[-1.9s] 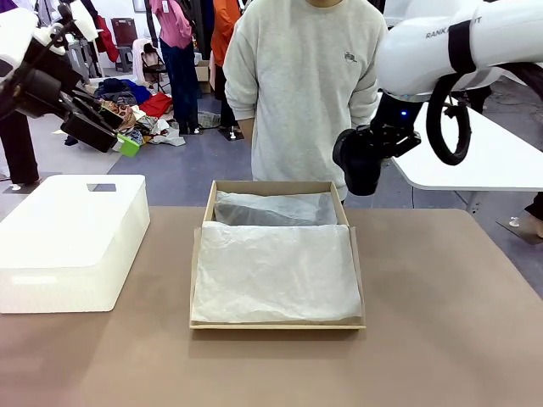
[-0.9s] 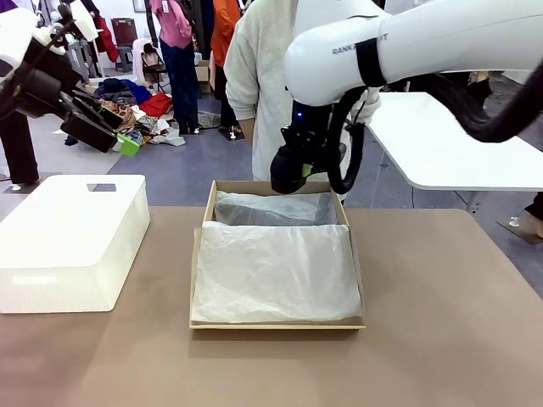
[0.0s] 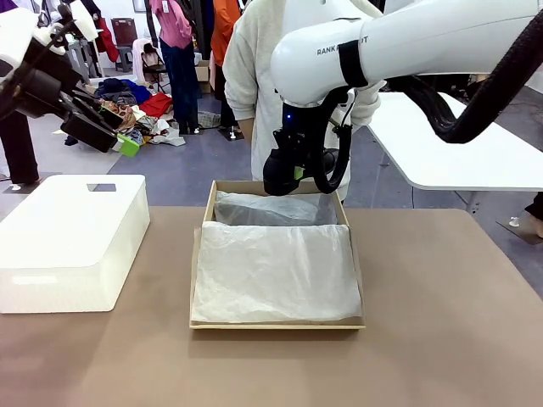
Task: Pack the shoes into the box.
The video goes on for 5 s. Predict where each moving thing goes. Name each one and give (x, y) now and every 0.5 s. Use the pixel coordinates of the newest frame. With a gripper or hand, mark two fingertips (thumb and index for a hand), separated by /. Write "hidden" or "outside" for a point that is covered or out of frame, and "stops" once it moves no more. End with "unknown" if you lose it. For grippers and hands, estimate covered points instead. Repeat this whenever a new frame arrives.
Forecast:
black leather shoe: (299, 169) (289, 173) (273, 175) (274, 184) (279, 189) (278, 198) (277, 207) (275, 213) (274, 220) (274, 227) (274, 227)
robot's right gripper: (298, 177)/(296, 176) (278, 182)/(277, 181) (252, 183)/(252, 182) (251, 193)/(251, 191) (256, 198)/(256, 197) (255, 208)/(255, 206) (252, 215)/(252, 214) (250, 220)/(250, 218) (248, 213)/(248, 199) (252, 198)/(251, 174) (255, 198)/(255, 174)

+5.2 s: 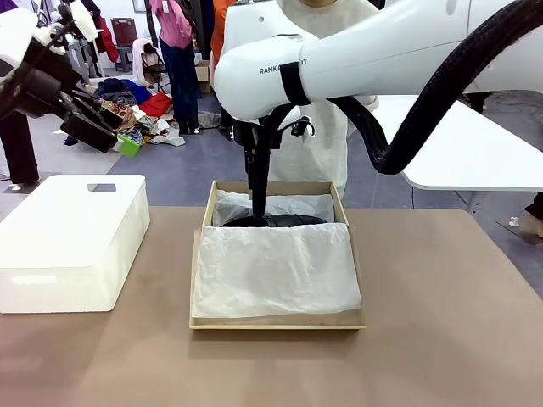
white tissue paper: (277, 257) (277, 257) (277, 257) (277, 257) (277, 257) (277, 256) (276, 246) (270, 203) (271, 202) (273, 212) (273, 213)
hand on the left: outside outside outside (254, 201)/(245, 219) (261, 214)/(254, 222) (258, 251)/(247, 269) (254, 269)/(243, 296) (258, 166)/(259, 176) (253, 170)/(258, 178) (257, 188)/(247, 198) (251, 186)/(240, 196)
hand on the right: outside outside outside (338, 200)/(342, 206) (330, 194)/(334, 203) (327, 190)/(331, 199) (325, 179)/(331, 189) (314, 139)/(329, 150) (297, 169)/(303, 179) (292, 171)/(300, 198) (314, 181)/(322, 202)
robot's right gripper: (254, 198)/(254, 174) (289, 176)/(273, 155) (351, 172)/(310, 163) (368, 174)/(324, 170) (367, 174)/(323, 170) (397, 162)/(354, 164) (411, 162)/(385, 167) (400, 175)/(381, 176) (401, 172)/(381, 174) (410, 171)/(414, 180) (419, 171)/(427, 177)

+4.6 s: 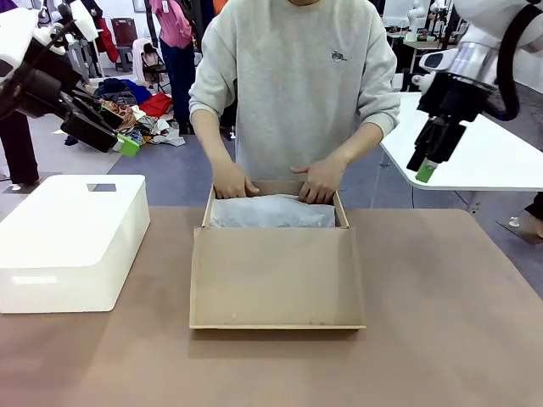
hand on the left: (258, 191)/(244, 201) (249, 185)/(239, 195) (241, 179)/(234, 189) (246, 176)/(242, 184) (242, 177)/(236, 187) outside outside outside outside outside outside
hand on the right: (292, 170)/(301, 200) (319, 184)/(327, 203) (347, 198)/(353, 205) (348, 203)/(353, 208) (341, 200)/(346, 207) outside outside outside outside outside outside
robot's right gripper: (415, 171)/(424, 181) (418, 170)/(426, 176) (417, 169)/(418, 169) (417, 168)/(417, 168) (416, 169)/(416, 169) (408, 188)/(408, 188) (397, 207)/(397, 207) (392, 226)/(393, 226) (393, 226)/(393, 226) (390, 229)/(390, 229) (380, 247)/(380, 247)

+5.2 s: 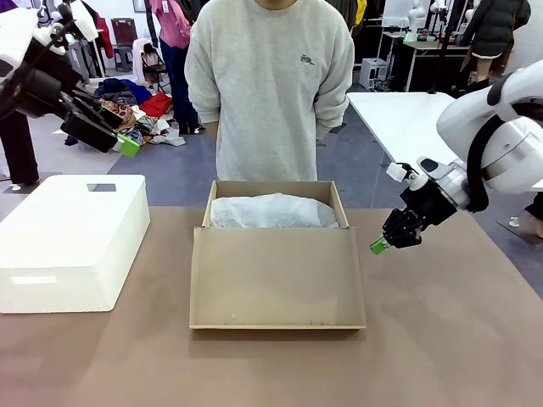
cardboard shoebox with hinged lid: (277, 256) (277, 256) (277, 256) (277, 252) (277, 248) (276, 234) (276, 212) (276, 203) (275, 215) (275, 223) (275, 223)
robot's right gripper: (374, 251)/(374, 252) (363, 263)/(363, 263) (355, 270)/(355, 271) (349, 274)/(349, 274) (347, 270)/(347, 270) (345, 250)/(345, 250) (344, 228)/(345, 228) (342, 211)/(342, 211) (339, 202)/(339, 202) stops

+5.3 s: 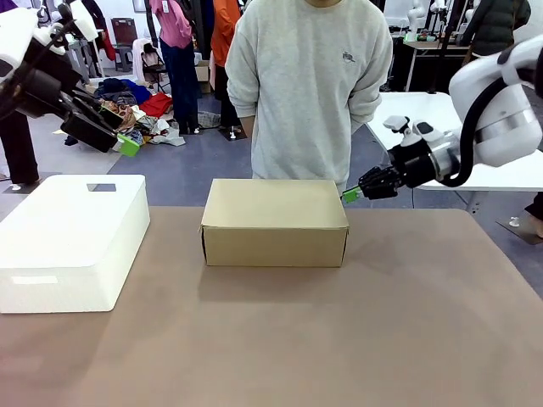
robot's left gripper: (135, 150)/(121, 126) (145, 151)/(132, 133) (170, 143)/(163, 138) (187, 150)/(186, 150) (203, 155)/(203, 155) (201, 156)/(200, 155) (211, 155)/(211, 155) (231, 153)/(230, 153) (251, 162)/(251, 162) (259, 172)/(259, 172) (266, 185)/(266, 185)
robot's right gripper: (345, 196)/(346, 197) (359, 188)/(358, 195) (369, 181)/(365, 196) (383, 172)/(374, 193) (388, 173)/(377, 197) (389, 174)/(379, 198) (391, 164)/(379, 187) (404, 148)/(387, 174) stops

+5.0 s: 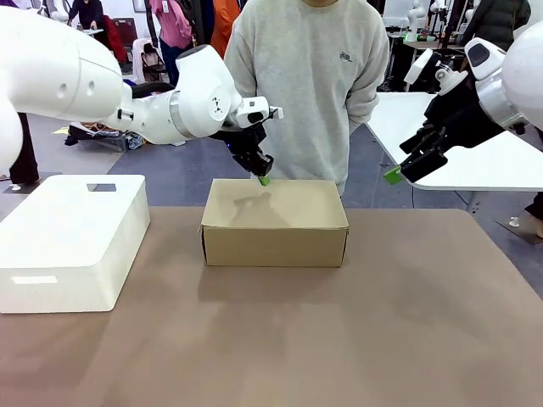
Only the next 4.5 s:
cardboard shoebox with hinged lid: (275, 223) (275, 223) (275, 223) (275, 223) (275, 223) (275, 223) (275, 223) (275, 223) (275, 223) (296, 211)
hand on the left: outside outside outside outside outside outside outside (206, 183)/(203, 192) (207, 184)/(201, 210) (226, 177)/(223, 209)
hand on the right: outside outside outside outside outside outside outside (362, 189)/(361, 195) (348, 198)/(352, 217) (354, 180)/(367, 202)
robot's left gripper: (266, 185)/(266, 185) (267, 191)/(266, 190) (262, 170)/(262, 170) (262, 171)/(261, 171) (262, 170)/(262, 170) (254, 167)/(254, 167) (224, 175)/(218, 172) (220, 193)/(200, 180) (204, 201)/(178, 180) (197, 197)/(173, 176)

